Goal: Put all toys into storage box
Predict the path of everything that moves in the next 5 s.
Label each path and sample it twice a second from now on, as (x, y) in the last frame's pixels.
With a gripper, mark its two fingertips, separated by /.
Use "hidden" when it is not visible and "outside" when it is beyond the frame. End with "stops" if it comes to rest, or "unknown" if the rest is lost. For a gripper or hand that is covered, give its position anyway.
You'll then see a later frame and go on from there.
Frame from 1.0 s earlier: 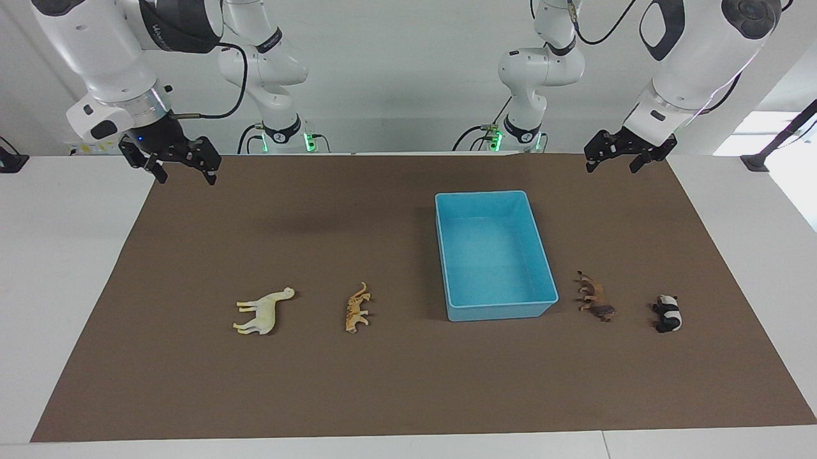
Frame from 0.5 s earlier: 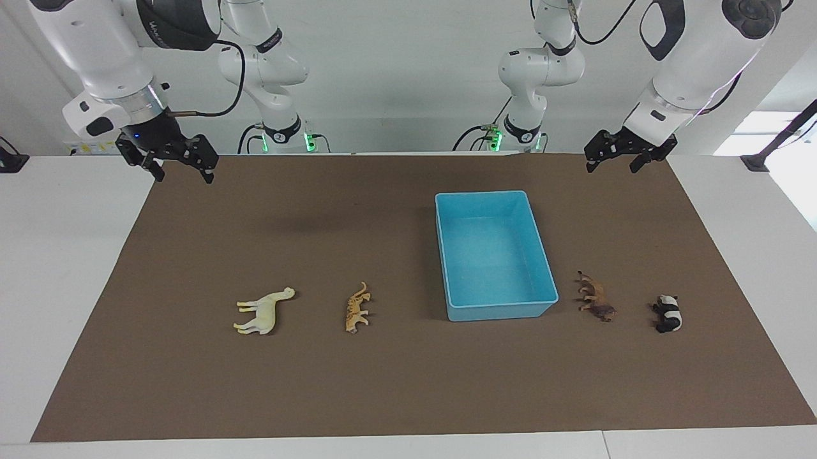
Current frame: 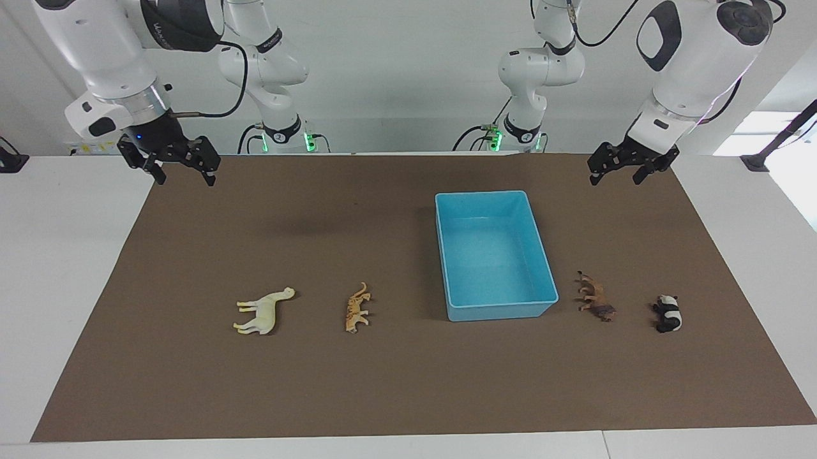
cream llama toy: (263, 311) (263, 311) (263, 311) (263, 311) (262, 312) (263, 309) (260, 290) (277, 252) (324, 230) (432, 195) (476, 221)
brown lion toy: (595, 297) (595, 297) (595, 297) (595, 297) (596, 297) (599, 294) (590, 284) (537, 270) (491, 272) (481, 273) (481, 273)
robot's left gripper: (596, 183)/(636, 181) (613, 254)/(649, 248) (611, 314)/(642, 303) (608, 327)/(636, 315) (601, 324)/(622, 314) (602, 319)/(615, 312) (615, 311)/(628, 303) (531, 291)/(544, 282) (542, 281)/(570, 264) (641, 284)/(679, 280) (652, 320)/(692, 318)
robot's right gripper: (165, 182)/(211, 184) (193, 239)/(236, 242) (227, 295)/(266, 297) (239, 317)/(276, 319) (249, 321)/(278, 323) (263, 322)/(280, 322) (252, 299)/(272, 300) (263, 262)/(284, 261) (303, 244)/(325, 244) (430, 198)/(450, 197) (477, 233)/(494, 231)

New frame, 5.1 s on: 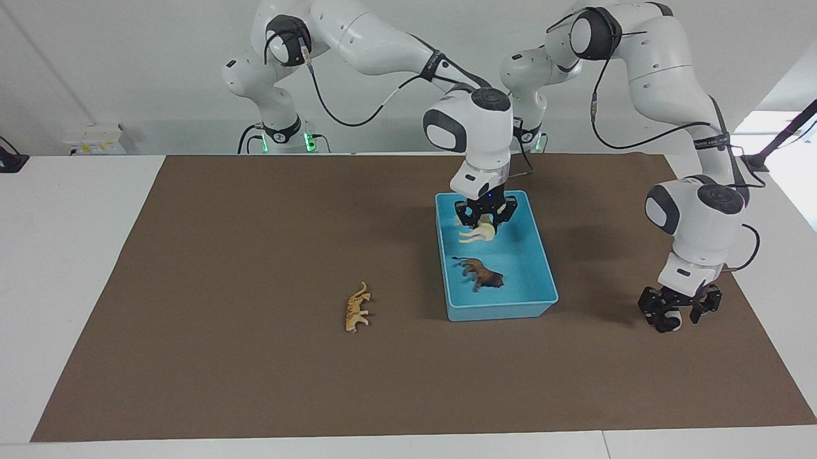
cream llama toy: (481, 227) (469, 244) stops
orange tiger toy: (357, 309) (357, 309) (357, 309) (356, 309) (354, 310) (355, 310) (368, 303) (420, 272) (493, 252) (497, 268) (497, 268)
black and white panda toy: (668, 314) (668, 314) (667, 314) (635, 301) (555, 275) (509, 272) (517, 275) stops
robot's left gripper: (654, 322)/(694, 320) (651, 324)/(689, 322) (654, 325)/(679, 324) (644, 322)/(661, 320) (536, 275)/(552, 270) (513, 263)/(546, 251) (578, 227)/(614, 216) (577, 188)/(616, 181) (580, 192)/(618, 187) stops
robot's right gripper: (476, 235)/(494, 233) (454, 226)/(492, 229) (353, 281)/(394, 287) (336, 306)/(373, 309) (330, 310)/(367, 312) (336, 312)/(370, 314) (353, 308)/(366, 309) (416, 272)/(430, 272) (485, 250)/(503, 248) (444, 247)/(486, 249) (246, 262)/(298, 258)

